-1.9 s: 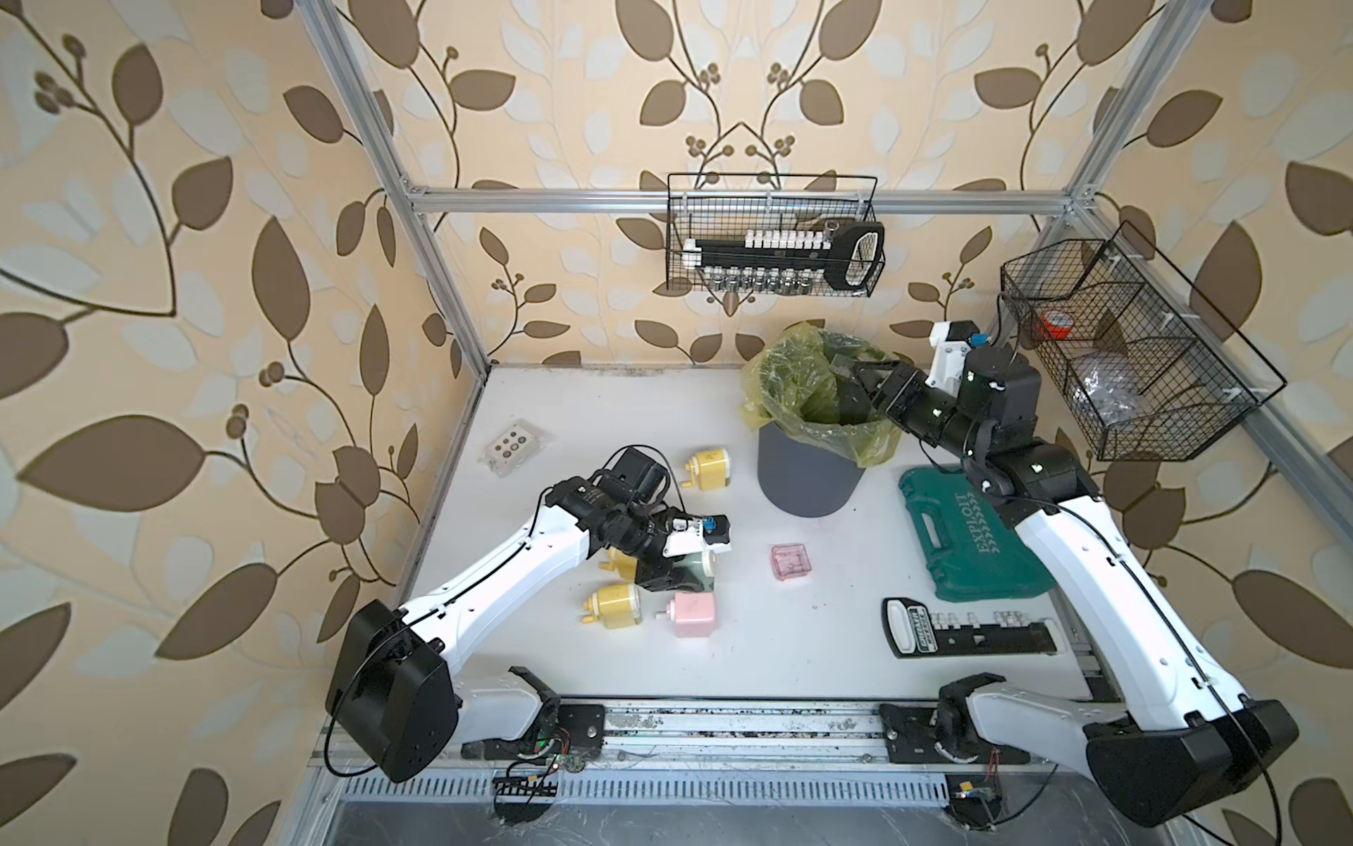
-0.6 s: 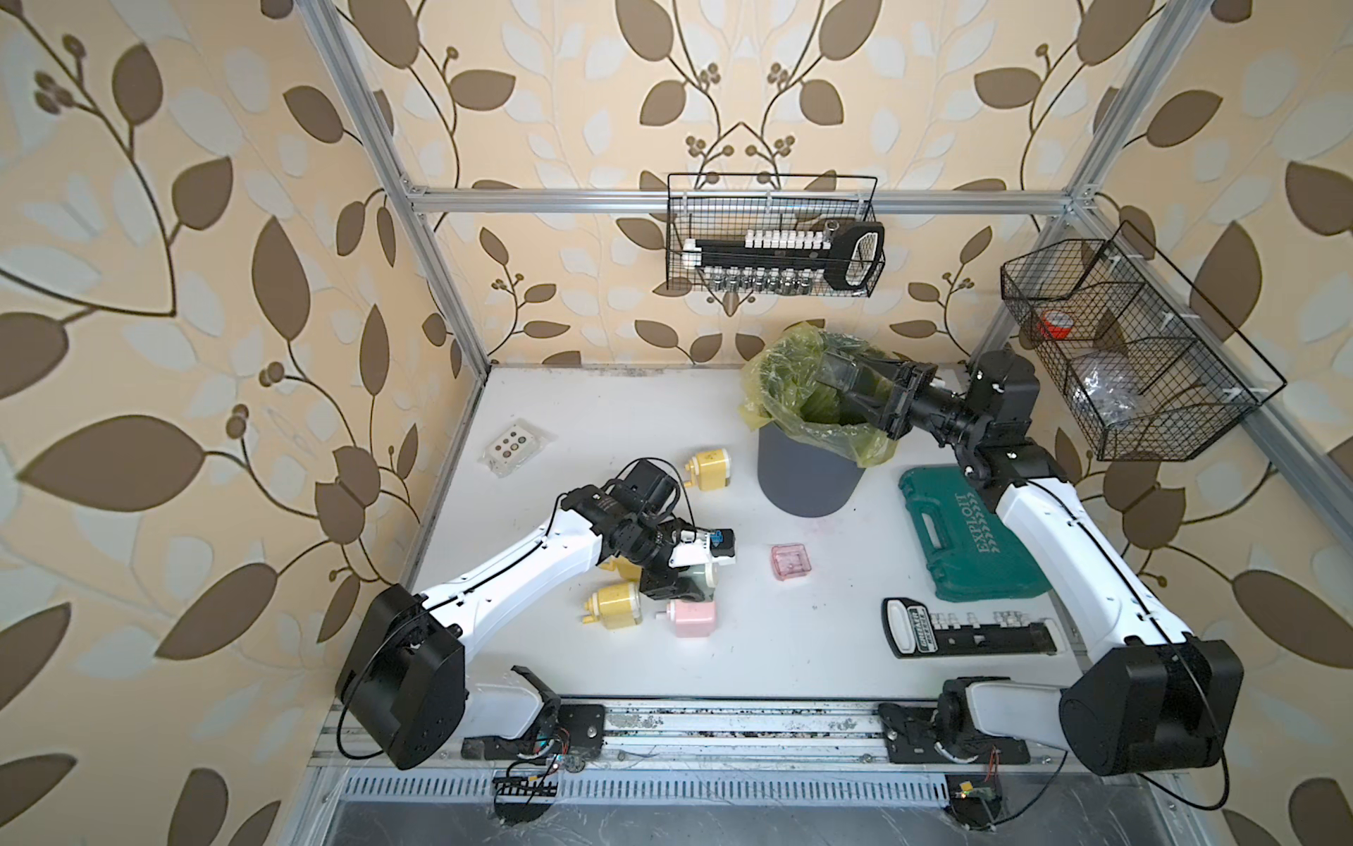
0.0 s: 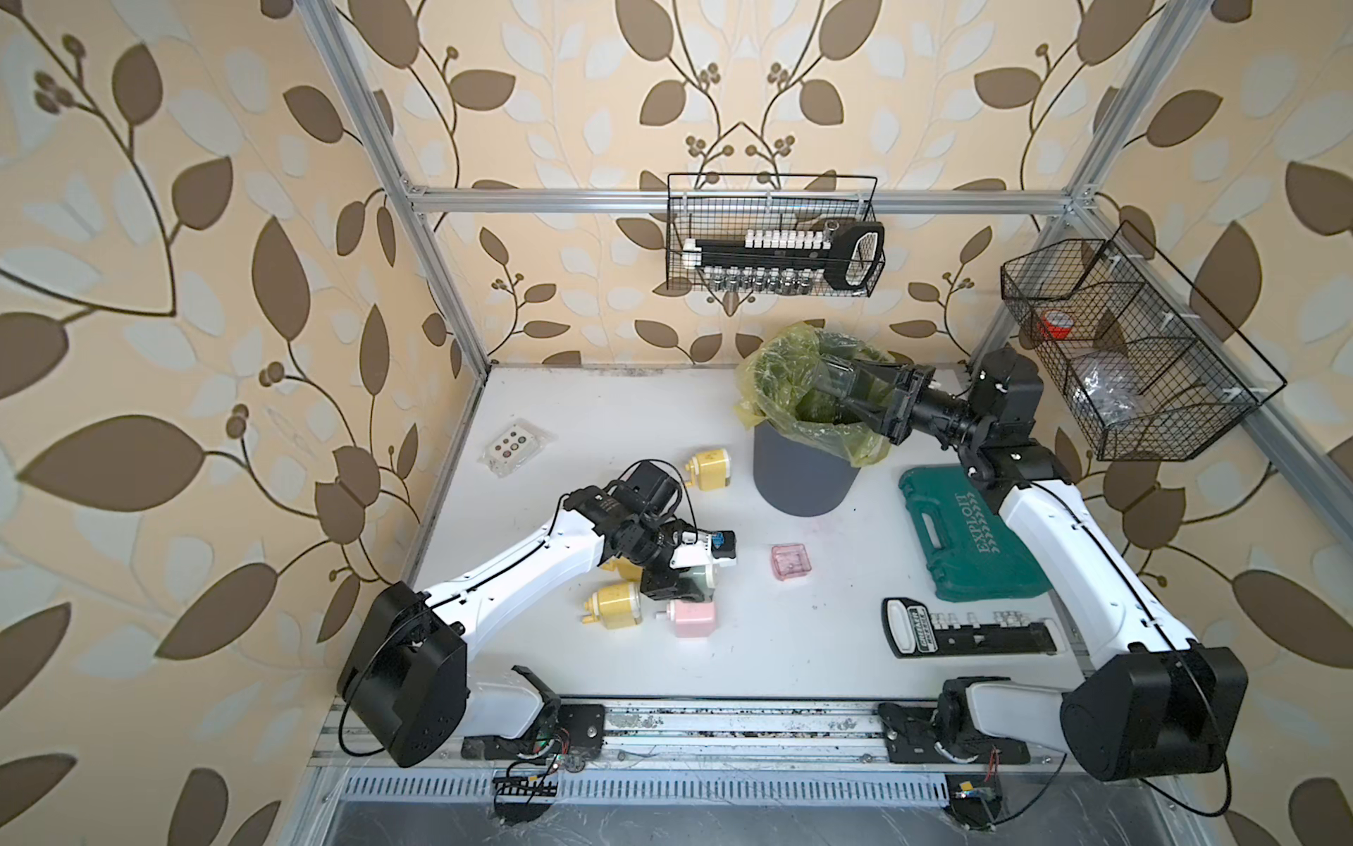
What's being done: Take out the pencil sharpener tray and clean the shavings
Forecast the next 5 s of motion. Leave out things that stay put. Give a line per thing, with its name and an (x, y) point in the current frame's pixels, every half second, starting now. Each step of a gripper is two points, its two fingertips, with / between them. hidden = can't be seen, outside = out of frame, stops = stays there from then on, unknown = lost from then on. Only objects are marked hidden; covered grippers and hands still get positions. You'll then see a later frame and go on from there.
green pencil sharpener: (689, 577) (691, 577) (697, 565) (701, 553) stops
translucent grey-green shavings tray: (837, 376) (830, 390) (847, 378) (874, 470) (856, 514) (838, 543) (841, 556) stops
left gripper: (704, 594)/(702, 560) (704, 594)/(702, 560) (708, 581)/(707, 548) (710, 570)/(710, 537) (710, 566)/(709, 531) (710, 564)/(708, 526) (710, 564)/(707, 520) (704, 526)/(692, 482) (697, 488)/(678, 444) (692, 451)/(663, 413) (704, 457)/(689, 417)
right gripper: (850, 364)/(841, 396) (842, 377)/(838, 405) (860, 369)/(859, 388) (874, 478)/(884, 475) (848, 522)/(867, 517) (825, 548)/(851, 544) (829, 558)/(854, 552) (826, 548)/(852, 548) (825, 538)/(850, 543) stops

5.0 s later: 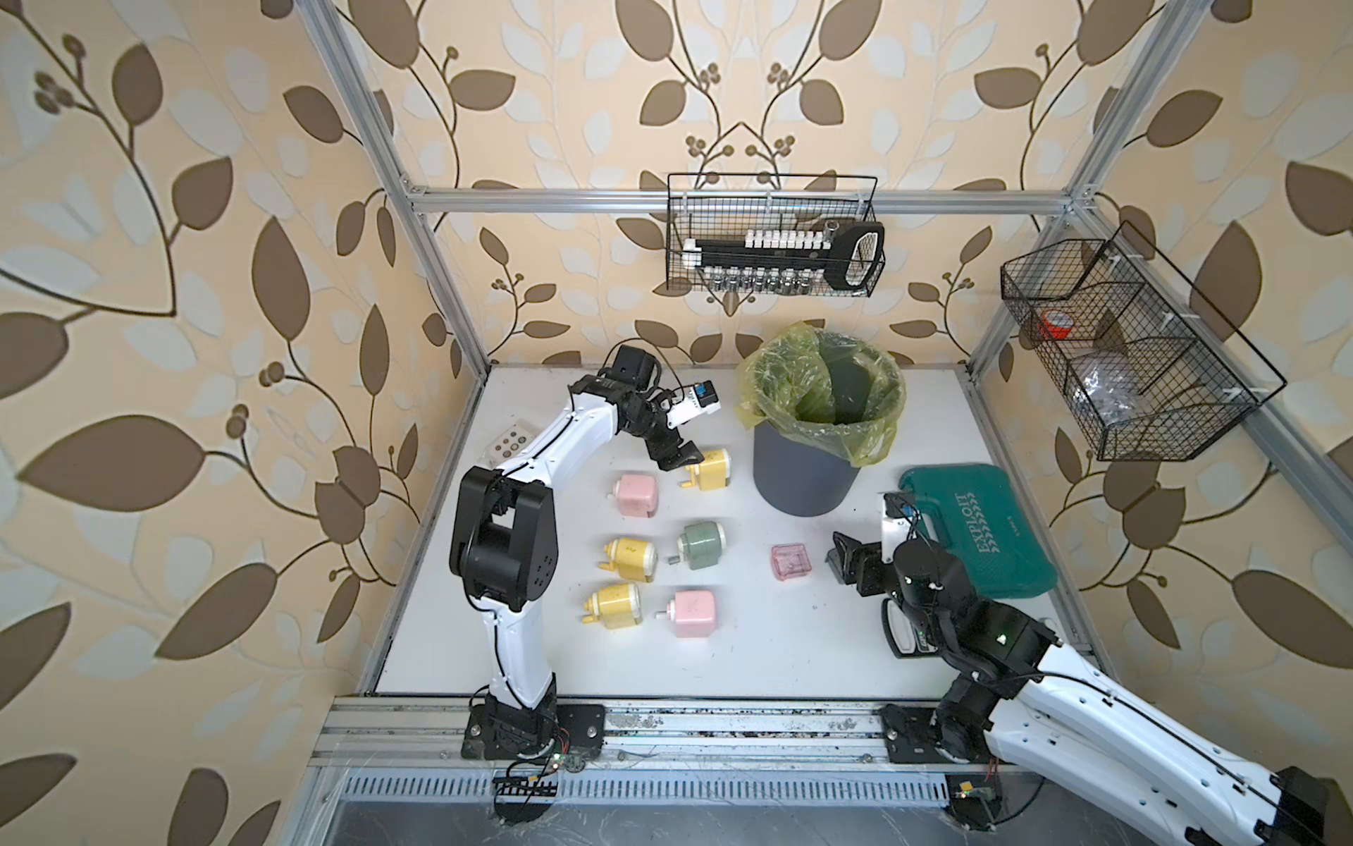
yellow pencil sharpener: (708, 470) (708, 470) (708, 470) (706, 461) (704, 452) (698, 478) (692, 509) (704, 532) (712, 545) stops
left gripper: (704, 457)/(689, 417) (717, 480)/(708, 442) (715, 484)/(710, 450) (715, 475)/(710, 443) (715, 466)/(710, 435) (710, 495)/(707, 461) (707, 528)/(705, 492) (716, 554)/(717, 516) (723, 568)/(725, 530) stops
right gripper: (833, 533)/(843, 541) (835, 537)/(846, 544) (833, 539)/(843, 546) (830, 541)/(841, 546) (827, 543)/(840, 546) (790, 546)/(814, 534) (750, 549)/(785, 522) (739, 566)/(764, 521) (733, 577)/(750, 529) (730, 576)/(743, 536) (733, 572)/(738, 554)

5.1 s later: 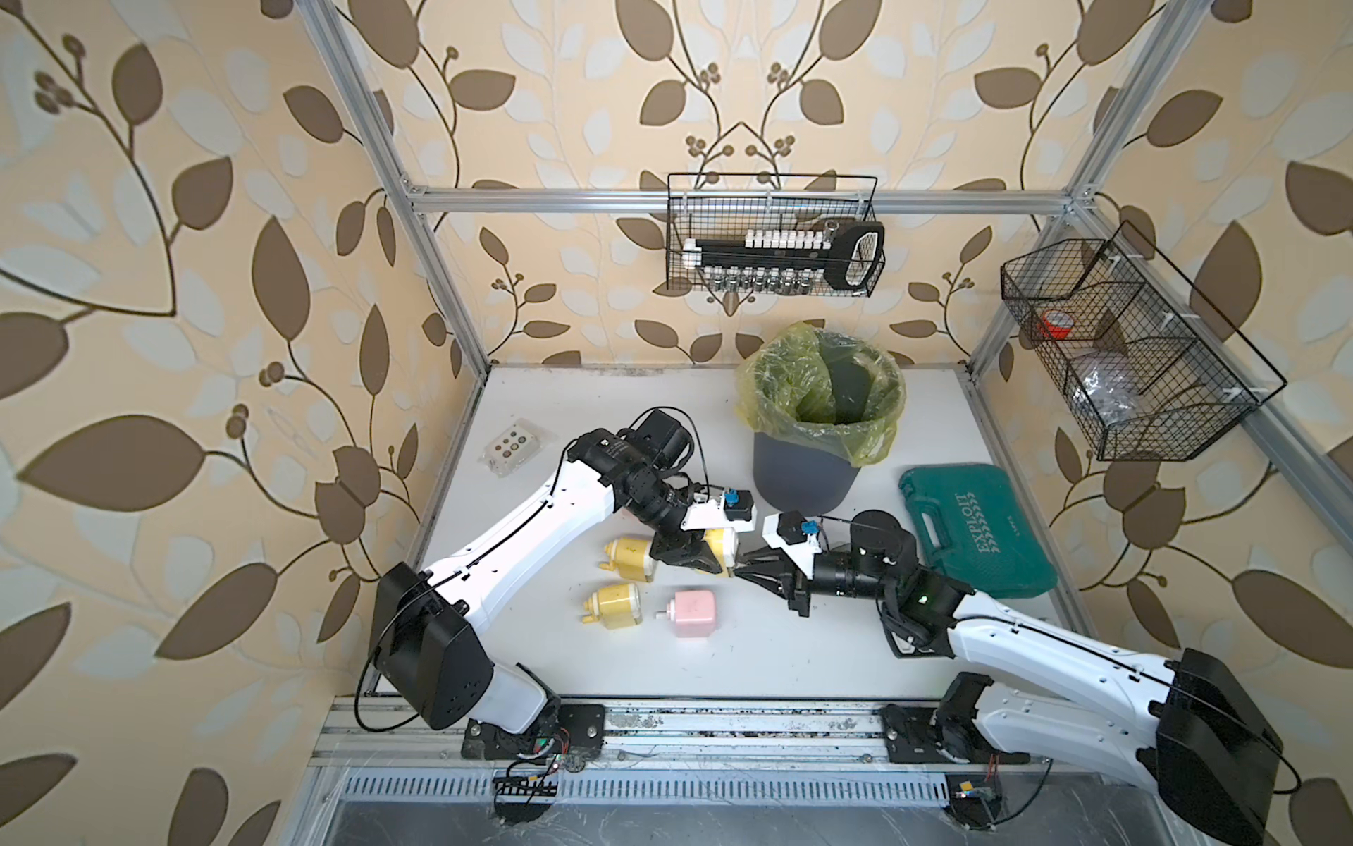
right gripper: (734, 571)/(738, 556) (736, 580)/(751, 535) (735, 587)/(747, 541) (731, 590)/(742, 547) (731, 590)/(742, 550) (731, 589)/(742, 553) (734, 587)/(744, 554) (741, 587)/(751, 555) (751, 591)/(759, 557) (762, 600)/(771, 563) (775, 600)/(787, 563)

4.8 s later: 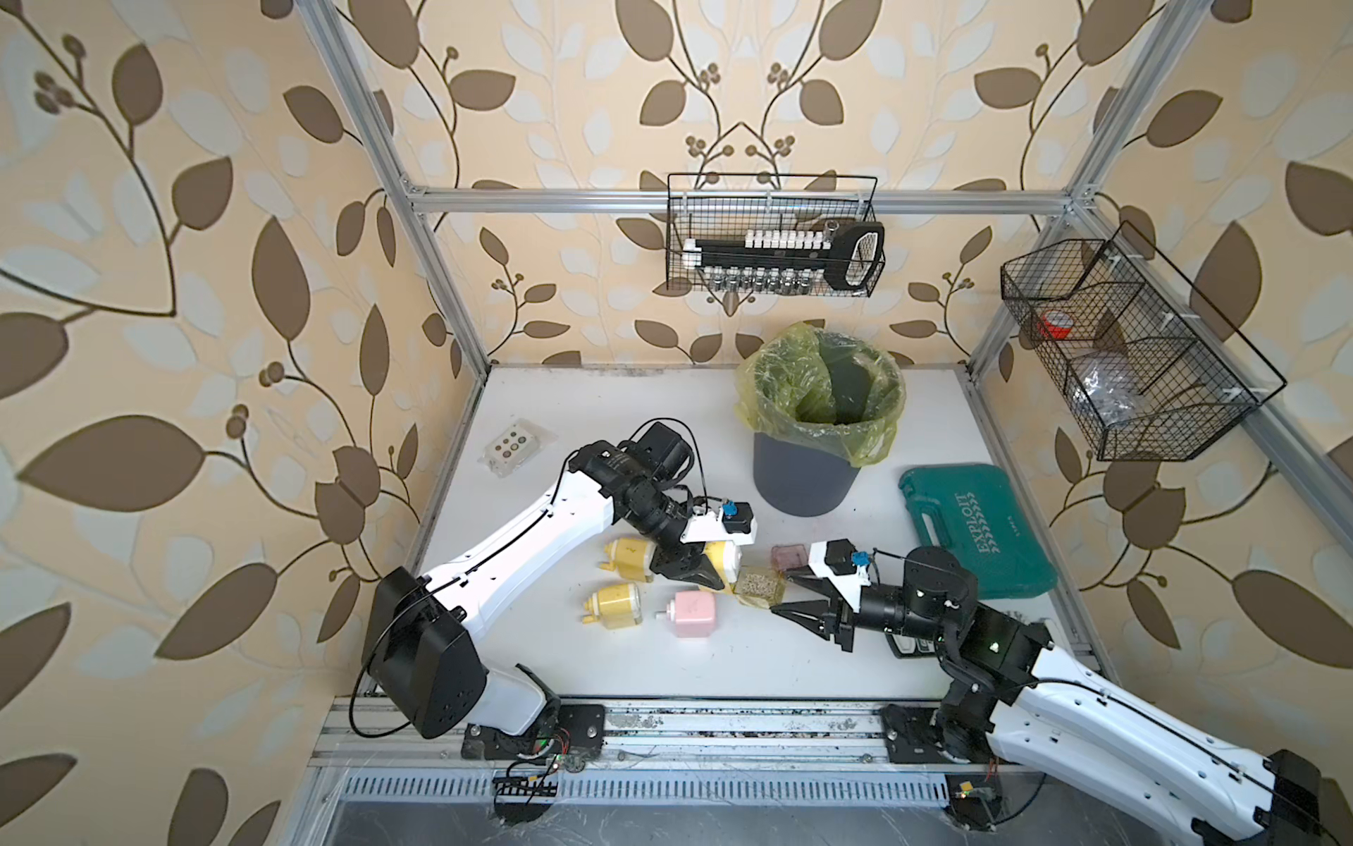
yellow pencil sharpener: (712, 560) (706, 552) (689, 535) (693, 536) (696, 539) (696, 544) (695, 549) stops
translucent yellow shavings tray: (759, 588) (780, 558) (793, 427) (834, 378) (852, 358) (845, 378) (845, 381) (849, 390) (868, 434) (881, 473) (886, 502)
left gripper: (725, 586)/(725, 548) (719, 577)/(719, 539) (702, 558)/(702, 520) (705, 558)/(705, 522) (706, 560)/(706, 524) (707, 565)/(707, 529) stops
right gripper: (769, 609)/(780, 571) (784, 586)/(797, 550) (793, 442)/(816, 425) (842, 380)/(856, 381) (863, 348)/(868, 368) (851, 361)/(849, 394) (853, 366)/(843, 398) (860, 382)/(855, 405) (876, 439)/(883, 445) (885, 483)/(901, 480) (883, 508)/(902, 504)

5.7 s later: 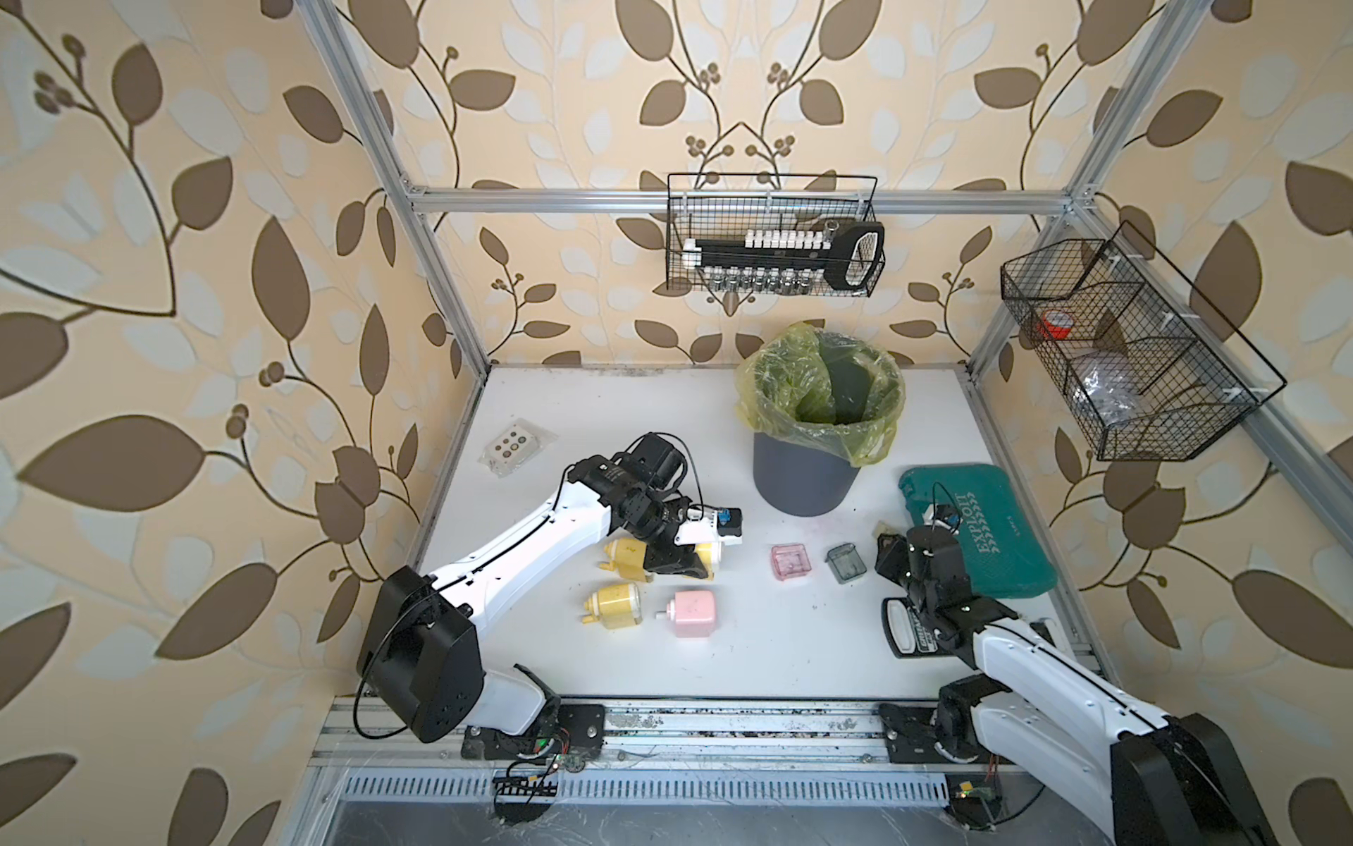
yellow pencil sharpener: (698, 556) (699, 552) (700, 548) (702, 470) (702, 484) stops
left gripper: (708, 575)/(708, 539) (709, 572)/(709, 536) (710, 569)/(710, 533) (712, 493)/(712, 455) (710, 503)/(710, 467) (710, 508)/(709, 472) (708, 514)/(706, 470) (712, 461)/(700, 423) (657, 429)/(630, 396) (652, 458)/(635, 423) (647, 487)/(639, 450)
right gripper: (879, 541)/(903, 539) (874, 531)/(897, 533) (869, 520)/(892, 527) (858, 512)/(877, 522) (843, 516)/(860, 527) (839, 518)/(856, 527) (837, 516)/(854, 527) (839, 508)/(856, 518) (854, 501)/(871, 512) (844, 508)/(862, 517) (834, 515)/(853, 522)

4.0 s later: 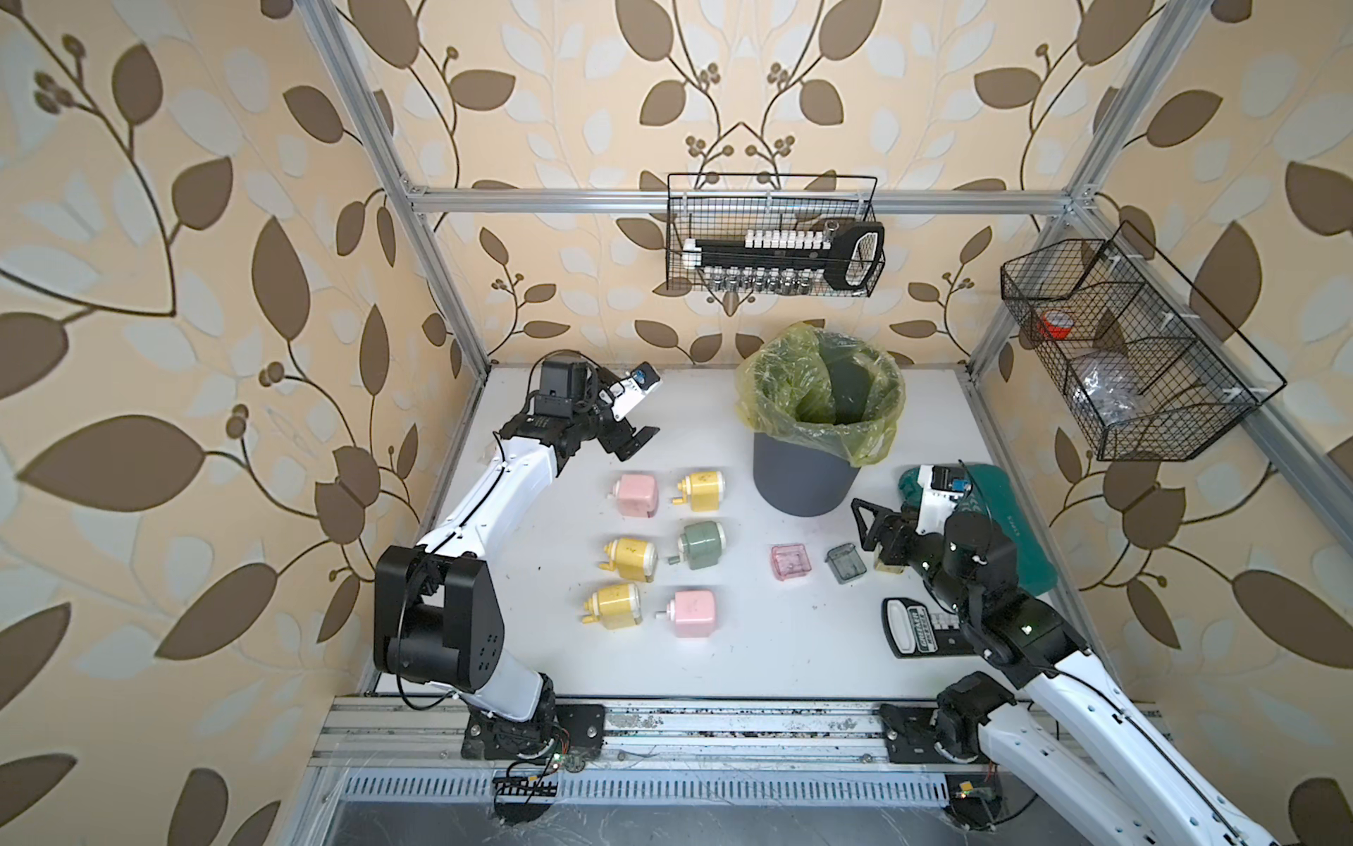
pink pencil sharpener: (634, 495) (634, 495) (634, 495) (634, 495) (634, 495) (637, 489) (638, 473) (652, 493) (670, 556) (681, 556) (689, 558)
left gripper: (657, 429)/(630, 396) (652, 458)/(635, 423) (647, 487)/(639, 450) (643, 510)/(643, 472) (645, 512)/(645, 476) (647, 504)/(647, 473) (649, 488)/(649, 456) (663, 510)/(663, 476) (676, 575)/(683, 539) (687, 577)/(693, 539) (696, 582)/(702, 541)
right gripper: (854, 501)/(871, 512) (844, 508)/(862, 517) (834, 515)/(853, 522) (825, 523)/(845, 528) (816, 535)/(839, 537) (814, 534)/(838, 535) (803, 528)/(832, 526) (767, 547)/(805, 523) (723, 584)/(744, 520) (717, 594)/(736, 537) (706, 596)/(729, 541)

